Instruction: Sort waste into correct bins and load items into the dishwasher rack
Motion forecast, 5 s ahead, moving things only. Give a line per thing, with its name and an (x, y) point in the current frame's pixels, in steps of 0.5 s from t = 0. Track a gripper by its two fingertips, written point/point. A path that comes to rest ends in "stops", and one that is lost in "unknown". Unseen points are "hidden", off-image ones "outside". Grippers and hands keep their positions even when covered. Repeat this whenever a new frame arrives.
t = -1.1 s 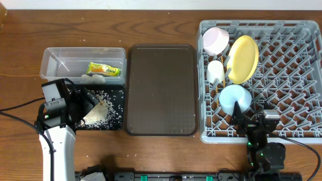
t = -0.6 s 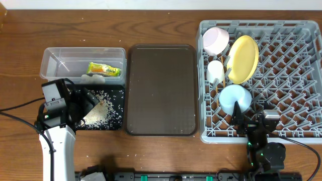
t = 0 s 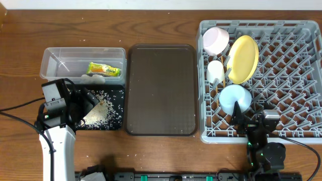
robot's left gripper: (73, 114)/(92, 98) (70, 115)/(89, 99) (82, 127)/(101, 113) (89, 106)/(109, 99) (89, 107)/(109, 100) (87, 104)/(111, 101) (86, 103)/(112, 102) (91, 102)/(117, 103) stops

